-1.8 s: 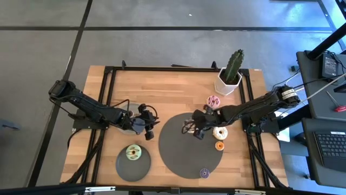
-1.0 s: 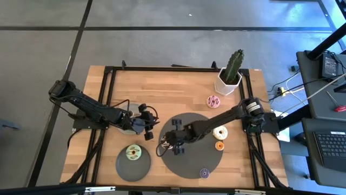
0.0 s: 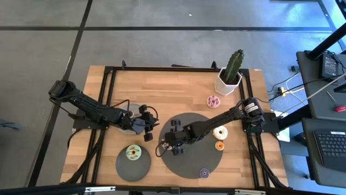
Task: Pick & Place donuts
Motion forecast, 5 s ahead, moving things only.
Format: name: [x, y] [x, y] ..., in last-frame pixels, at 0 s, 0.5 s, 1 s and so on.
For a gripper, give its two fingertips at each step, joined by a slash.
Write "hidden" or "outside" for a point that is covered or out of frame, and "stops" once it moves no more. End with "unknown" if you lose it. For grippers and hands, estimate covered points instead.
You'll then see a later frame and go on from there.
chocolate donut with white drizzle: [168, 142] [168, 142] [168, 142] [168, 142] [168, 142] [168, 142] [168, 142] [159, 149] [149, 158] [143, 164] [141, 166]
robot's left gripper: [159, 121]/[160, 124] [161, 126]/[161, 129] [164, 125]/[164, 129] [164, 130]/[164, 137] [169, 134]/[169, 140] [169, 135]/[169, 140] [168, 136]/[168, 139] [167, 138]/[167, 139] [148, 151]/[148, 151] [141, 162]/[141, 162] [140, 161]/[141, 163]
robot's right gripper: [169, 140]/[169, 136] [192, 126]/[193, 121] [201, 121]/[202, 116] stops

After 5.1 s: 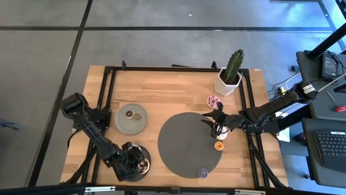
pink frosted donut: [213, 102] [213, 102] [213, 102] [213, 102] [205, 105] [189, 113] [183, 123] [177, 132] [174, 135] [171, 137] [158, 145]
robot's left gripper: [140, 160]/[141, 163] [145, 148]/[146, 153] [156, 125]/[158, 130] [157, 123]/[159, 128] [157, 124]/[159, 129] [157, 124]/[159, 129] [157, 125]/[159, 129] [158, 125]/[160, 130] [170, 124]/[171, 132] [174, 129]/[174, 134] [173, 131]/[174, 133]
robot's right gripper: [201, 120]/[202, 115] [201, 116]/[203, 112] [210, 104]/[212, 101] [211, 107]/[213, 104] [208, 104]/[209, 104] [186, 122]/[186, 121] [176, 139]/[176, 139] [177, 141]/[176, 135] [191, 137]/[190, 129] [194, 133]/[194, 125] [195, 133]/[194, 125]

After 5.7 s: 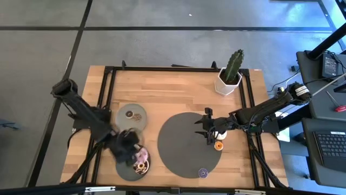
pink frosted donut: [140, 155] [133, 161] [126, 167] stops
white sprinkled donut: [220, 133] [220, 133] [220, 133] [220, 133] [220, 133] [220, 133] [220, 133] [219, 131] [199, 133] [188, 137] [182, 140]
robot's left gripper: [139, 151]/[139, 151] [125, 164]/[125, 164] [125, 163]/[125, 164] [124, 161]/[125, 163] [126, 159]/[128, 163] [141, 138]/[144, 143] [151, 126]/[153, 130] [154, 127]/[156, 132] stops
robot's right gripper: [195, 132]/[195, 124] [195, 132]/[195, 124] [195, 132]/[195, 124] [195, 132]/[195, 124] [195, 130]/[196, 122] [216, 124]/[221, 119] [222, 132]/[226, 126] [223, 131]/[225, 128] [200, 130]/[200, 130] [181, 137]/[181, 137] [179, 139]/[179, 138]

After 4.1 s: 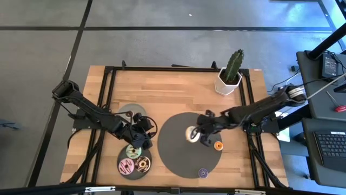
white sprinkled donut: [194, 134] [187, 137] [181, 141] [177, 142] [177, 141] [177, 140] [177, 139] [175, 137] [160, 143] [139, 158] [134, 161]
robot's left gripper: [154, 127]/[156, 132] [154, 127]/[156, 132] [154, 127]/[156, 132] [154, 127]/[156, 132] [157, 128]/[159, 133] [175, 131]/[175, 136] [175, 133]/[176, 137] [175, 135]/[175, 135] [157, 138]/[157, 138] [133, 155]/[133, 156] [131, 158]/[132, 158]
robot's right gripper: [196, 131]/[196, 131] [179, 138]/[179, 138] [179, 139]/[179, 138] [179, 138]/[178, 133] [186, 135]/[186, 130] [195, 126]/[196, 121] stops

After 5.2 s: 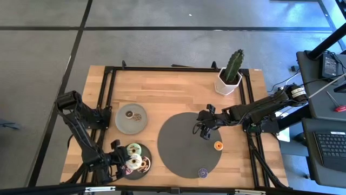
small orange donut: [218, 146] [218, 146] [218, 146] [218, 146] [218, 146] hidden hidden [198, 132] [190, 128] [183, 125] [176, 122]
robot's left gripper: [131, 158]/[131, 158] [131, 155]/[131, 159] [133, 148]/[134, 153] [145, 130]/[148, 134] [155, 130]/[157, 135] [155, 130]/[157, 135] [155, 130]/[157, 135] [155, 130]/[157, 135] [156, 128]/[157, 133] stops
robot's right gripper: [196, 125]/[197, 120] [196, 125]/[197, 120] [198, 131]/[199, 126] [219, 141]/[221, 137] [219, 142]/[221, 139] [220, 145]/[221, 141] [221, 143]/[221, 143] [200, 129]/[200, 129] [179, 118]/[179, 118] [177, 121]/[177, 120] [177, 122]/[177, 118]

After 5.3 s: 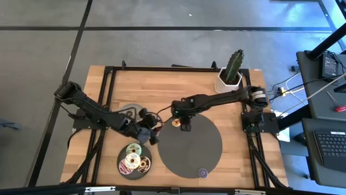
small orange donut: [176, 122] [176, 122] [176, 122] [176, 122] [166, 117] [141, 124] [134, 124] [130, 123] stops
robot's left gripper: [160, 121]/[162, 126] [175, 119]/[176, 124] [176, 118]/[177, 122] [175, 120]/[176, 121] [167, 115]/[167, 115] [141, 122]/[141, 122] [129, 121]/[129, 121] stops
robot's right gripper: [181, 122]/[181, 117] [197, 118]/[199, 113] stops

